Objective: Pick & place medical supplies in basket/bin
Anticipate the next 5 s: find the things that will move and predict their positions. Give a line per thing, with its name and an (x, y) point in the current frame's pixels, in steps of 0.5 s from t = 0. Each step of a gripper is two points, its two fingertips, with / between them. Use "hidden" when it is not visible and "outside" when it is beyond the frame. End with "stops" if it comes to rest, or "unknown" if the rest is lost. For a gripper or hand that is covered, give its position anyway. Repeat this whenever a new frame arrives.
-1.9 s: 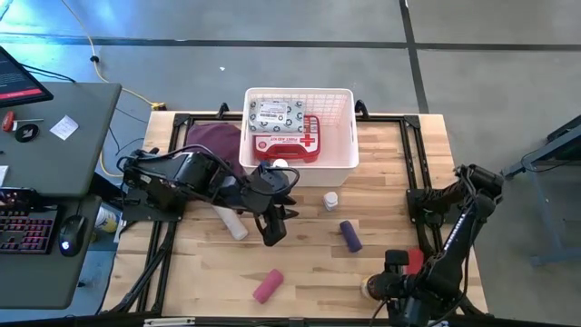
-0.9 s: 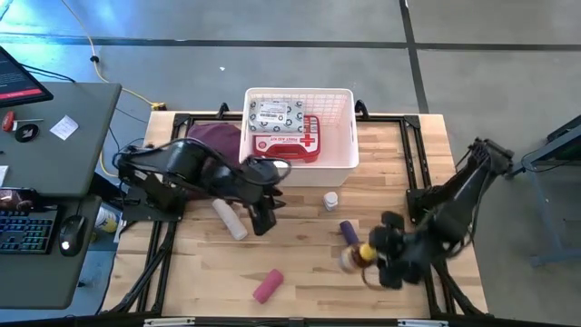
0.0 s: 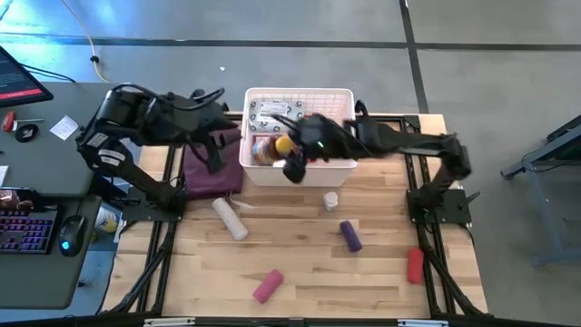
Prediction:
amber bottle with yellow cap: (273, 149) (278, 145) (286, 148) (301, 148) (287, 153) (289, 159) (290, 163) (291, 163) (312, 162) (324, 160) (329, 158)
robot's left gripper: (238, 126)/(243, 139) (227, 122)/(232, 135) (226, 122)/(232, 134) (226, 123)/(232, 134) (226, 122)/(232, 134) (227, 125)/(232, 136) (227, 124)/(232, 136) (227, 124)/(232, 136) (227, 125)/(233, 136) (227, 125)/(233, 136) (229, 134)/(234, 145)
robot's right gripper: (281, 154)/(287, 142) (282, 139)/(290, 132) (292, 147)/(301, 140) (308, 145)/(316, 137) (300, 160)/(303, 157) (298, 161)/(301, 159) (310, 123)/(314, 121) (293, 150)/(296, 148) (290, 157)/(291, 157) (291, 153)/(291, 153) (294, 138)/(294, 138)

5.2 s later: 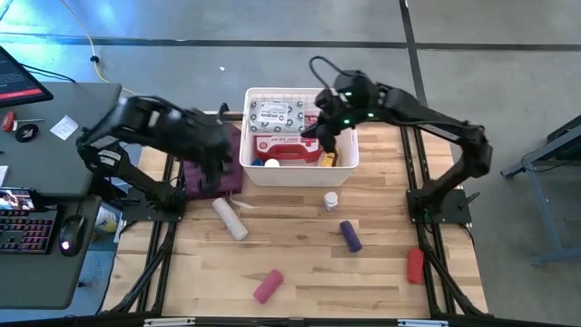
white gauze roll: (230, 219) (230, 219) (230, 219) (230, 219) (231, 219) (236, 220) (248, 215) (281, 181) (287, 134) (282, 137) (280, 147)
robot's left gripper: (234, 161)/(236, 173) (229, 191)/(225, 202) (233, 199)/(228, 209) (227, 200)/(218, 217) (229, 204)/(220, 220) (231, 206)/(223, 219) (238, 213)/(235, 222) (273, 173)/(272, 185) (275, 131)/(276, 141) (270, 129)/(271, 141) (267, 128)/(268, 145)
robot's right gripper: (301, 135)/(302, 134) (332, 146)/(332, 140) (332, 177)/(334, 165) (323, 193)/(325, 183) (323, 192)/(325, 183) (322, 192)/(325, 184) (323, 192)/(325, 184) (323, 193)/(325, 185) (318, 185)/(322, 178) (316, 178)/(319, 171) (316, 180)/(319, 172)

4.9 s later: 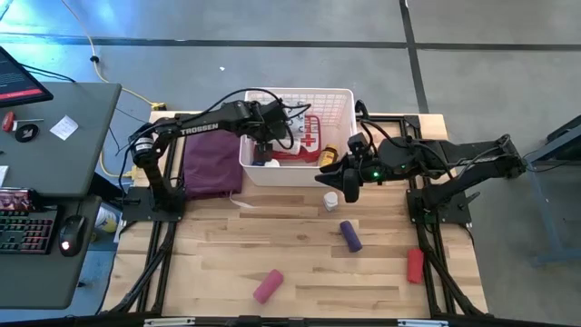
white gauze roll: (280, 145) (281, 155) (282, 156) stops
dark purple bandage roll: (350, 236) (350, 236) (350, 236) (350, 236) (350, 236) (350, 236) (351, 236) (351, 237) (351, 238) (341, 232) (329, 224)
robot's left gripper: (269, 131)/(269, 146) (263, 120)/(267, 136) (273, 108)/(279, 120) (266, 156)/(269, 168) (261, 168)/(263, 181) (262, 172)/(262, 184) (260, 173)/(263, 184) (259, 178)/(264, 189) stops
robot's right gripper: (316, 178)/(319, 171) (332, 200)/(337, 192) (353, 223)/(361, 215) (349, 240)/(357, 235) (341, 240)/(348, 234) (337, 243)/(344, 236) (321, 239)/(325, 232) (344, 234)/(351, 224) (342, 236)/(352, 226) (339, 243)/(349, 233) (347, 241)/(350, 238)

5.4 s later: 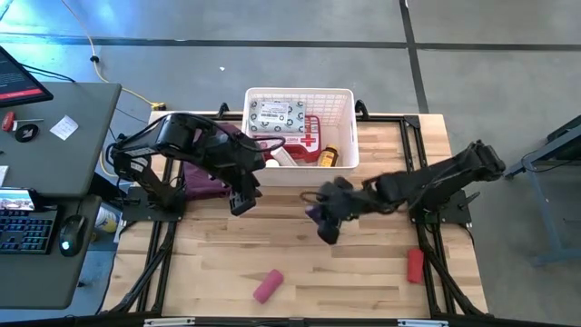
dark purple bandage roll: (319, 217) (296, 161) (293, 139) hidden hidden (311, 167) stops
robot's left gripper: (258, 185)/(261, 197) (256, 176)/(258, 187) (248, 178)/(250, 189) (247, 173)/(248, 186) (246, 173)/(247, 185) (246, 171)/(248, 183) (247, 185)/(251, 196) (252, 222)/(259, 232) (262, 256)/(268, 266) (260, 271)/(274, 286) (265, 275)/(283, 293)
robot's right gripper: (312, 216)/(314, 212) (287, 154)/(289, 150) (283, 132)/(285, 128) (279, 141)/(280, 137) (297, 155)/(299, 150) (298, 156)/(303, 145) (323, 153)/(326, 141) (356, 209)/(354, 195) (378, 249)/(376, 233) (369, 298)/(369, 283) (380, 309)/(378, 292)

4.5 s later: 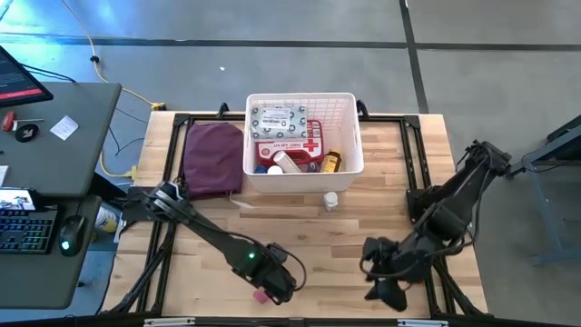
pink bandage roll: (268, 286) (268, 286) (267, 288) (268, 236) (269, 185) (271, 134) (269, 138) stops
robot's left gripper: (260, 271)/(274, 286) (265, 275)/(283, 293) (259, 286)/(271, 297) (282, 267)/(288, 276) (292, 181)/(296, 191) (280, 132)/(281, 142) (263, 138)/(263, 147) (261, 138)/(264, 152) (286, 132)/(288, 149) (283, 111)/(287, 123) (287, 102)/(292, 114)
robot's right gripper: (369, 298)/(369, 283) (380, 309)/(378, 292) (394, 300)/(389, 281) (393, 254)/(390, 235) (385, 202)/(390, 187) (372, 189)/(380, 178) (358, 200)/(368, 189) (357, 207)/(366, 197) (356, 209)/(365, 199) (358, 214)/(366, 204) (363, 223)/(370, 211)

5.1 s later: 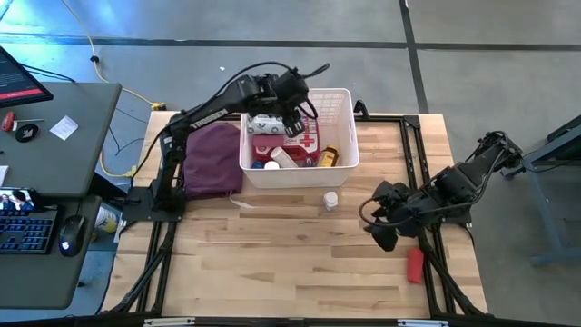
robot's left gripper: (290, 103)/(297, 115) (306, 156)/(313, 168) (297, 231)/(305, 244) (302, 233)/(310, 247) (300, 236)/(307, 251) (300, 236)/(307, 250) (299, 239)/(306, 254) (293, 240)/(299, 255) (290, 240)/(297, 255) (287, 247)/(294, 261) (283, 244)/(289, 259)
robot's right gripper: (366, 229)/(372, 216) (375, 240)/(378, 224) (402, 270)/(390, 255) (413, 276)/(403, 262) (425, 273)/(413, 259) (417, 278)/(403, 263) (423, 275)/(410, 260) (395, 259)/(387, 242) (388, 246)/(382, 228) (402, 240)/(398, 223) (394, 242)/(394, 235)

